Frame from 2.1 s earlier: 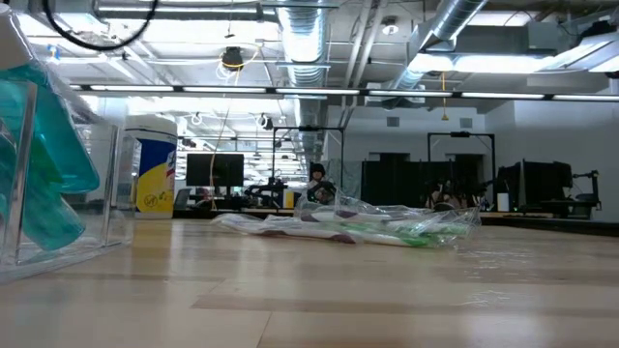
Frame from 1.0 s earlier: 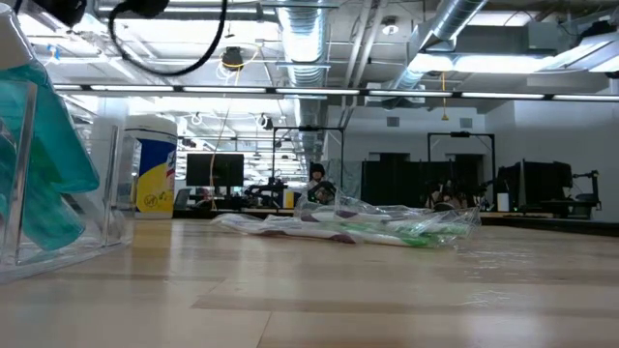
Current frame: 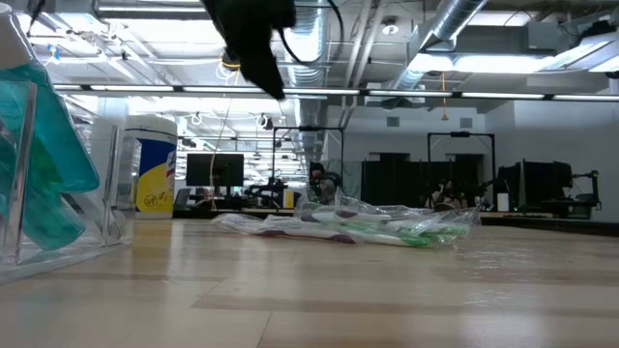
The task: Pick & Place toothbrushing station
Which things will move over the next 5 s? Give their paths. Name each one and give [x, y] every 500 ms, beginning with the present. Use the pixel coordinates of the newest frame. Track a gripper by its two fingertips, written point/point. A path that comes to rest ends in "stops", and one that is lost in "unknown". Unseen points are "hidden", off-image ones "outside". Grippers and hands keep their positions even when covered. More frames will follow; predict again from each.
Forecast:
wrapped purple toothbrush: [314, 230] [314, 230] [314, 230] [314, 230] [314, 230] [280, 184] [224, 107] [134, 70] [60, 47] [43, 75] [46, 87]
wrapped purple toothbrush: [383, 217] [383, 217] [383, 217] [383, 217] [383, 217] [398, 218] [423, 221] [428, 221] stops
wrapped purple toothbrush: [372, 212] [372, 212] [372, 212] [372, 212] [372, 212] [382, 213] [398, 216] stops
wrapped green toothbrush: [411, 230] [411, 230] [411, 230] [411, 230] [411, 230] [417, 229] [426, 227] stops
robot's left gripper: [282, 101]/[281, 91] [257, 174]/[248, 170] [255, 190]/[240, 188] [237, 208]/[220, 206] [235, 233]/[220, 233] [234, 224]/[233, 224] [175, 102]/[175, 102] outside outside outside outside

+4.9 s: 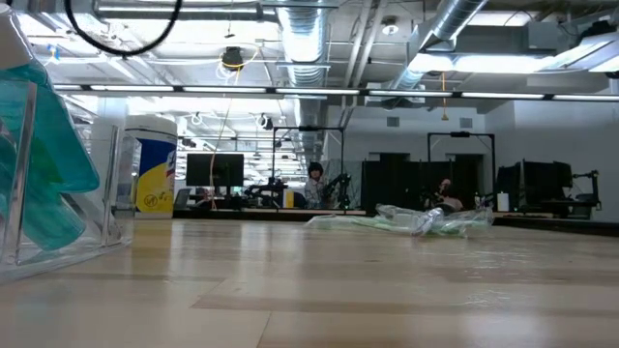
wrapped purple toothbrush: [41, 85] [68, 96] [68, 128] [60, 159] stops
robot's left gripper: outside outside [17, 0]/outside outside outside outside outside outside stops
robot's right gripper: outside outside outside outside [414, 22]/[423, 25] [426, 131]/[439, 132] [446, 187]/[463, 189] [424, 193]/[440, 197] [414, 213]/[429, 217] [423, 196]/[438, 200] [420, 209]/[436, 213]

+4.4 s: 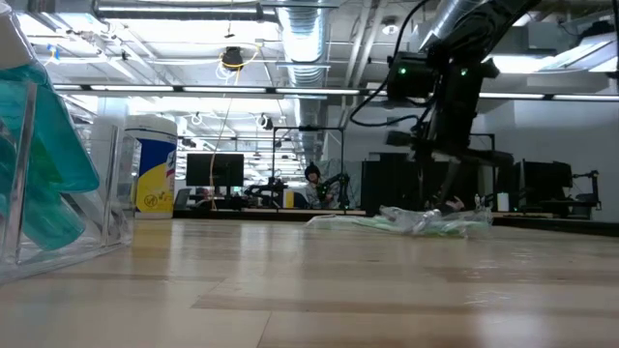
wrapped purple toothbrush: [427, 221] [427, 221] [427, 221] [418, 189] [353, 123] [256, 49] [170, 8] [122, 33] [113, 92] [117, 136] [124, 136]
robot's left gripper: outside outside outside outside outside [226, 33]/[237, 20] [226, 54]/[237, 41] stops
robot's right gripper: [421, 202]/[436, 205] [423, 207]/[439, 210] [417, 216]/[431, 219] [408, 202]/[409, 203] [345, 60]/[345, 60] outside outside [144, 3]/[144, 3] [134, 37]/[134, 37] [142, 67]/[142, 69] [126, 4]/[136, 60]

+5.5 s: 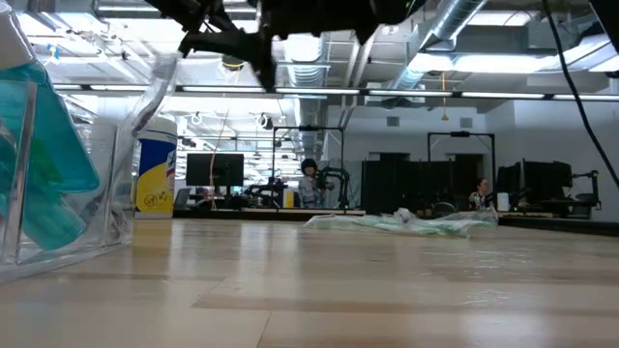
wrapped purple toothbrush: [405, 218] [405, 218] [405, 218] [404, 218] [400, 213] [395, 208] hidden hidden [162, 21] [113, 29] [87, 70]
robot's left gripper: [233, 53]/[242, 39] [235, 51]/[243, 37] [239, 48]/[246, 33] [240, 45]/[247, 30] [240, 46]/[247, 30] [240, 47]/[246, 31] [239, 47]/[246, 31] [240, 46]/[247, 30] stops
robot's right gripper: outside/[193, 38] [299, 108]/[323, 125] [371, 174]/[402, 179] [378, 197]/[405, 202] [390, 214]/[403, 217] [389, 214]/[389, 214] [367, 125]/[367, 125] [304, 3]/[304, 3] outside outside [104, 56]/[104, 56]

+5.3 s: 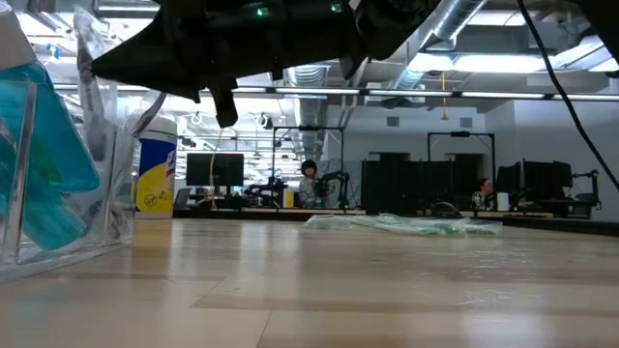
wrapped purple toothbrush: [95, 106] [76, 103] [61, 106] stops
wrapped green toothbrush: [375, 223] [375, 223] [375, 223] [375, 223] [375, 223] [375, 223] [375, 223] [375, 223] [375, 223] [378, 224] [343, 188]
robot's left gripper: [242, 41]/[248, 26] [242, 41]/[248, 26] [242, 41]/[248, 27] [242, 41]/[248, 27] [255, 44]/[258, 26] [297, 98]/[297, 85] [306, 168]/[298, 164] [313, 199]/[307, 199] [316, 210]/[312, 211] [320, 228]/[317, 229] [307, 207]/[307, 207]
robot's right gripper: [99, 68]/[99, 68] [70, 117]/[70, 117] [78, 80]/[87, 99] outside/[99, 26] outside outside outside outside outside outside outside

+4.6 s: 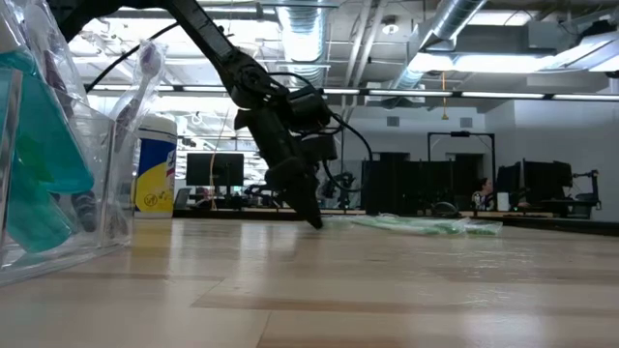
wrapped purple toothbrush: [120, 132] [120, 132] [120, 132] [120, 132] [103, 120] [99, 121] [106, 130] stops
wrapped green toothbrush: [378, 224] [334, 179] [289, 134] [165, 53] hidden hidden hidden hidden hidden hidden hidden
wrapped green toothbrush: [427, 226] [414, 224] [400, 222] stops
robot's left gripper: [320, 229]/[319, 229] [297, 201]/[297, 201] [234, 137]/[234, 136] [57, 17]/[57, 15] outside outside outside outside outside outside outside

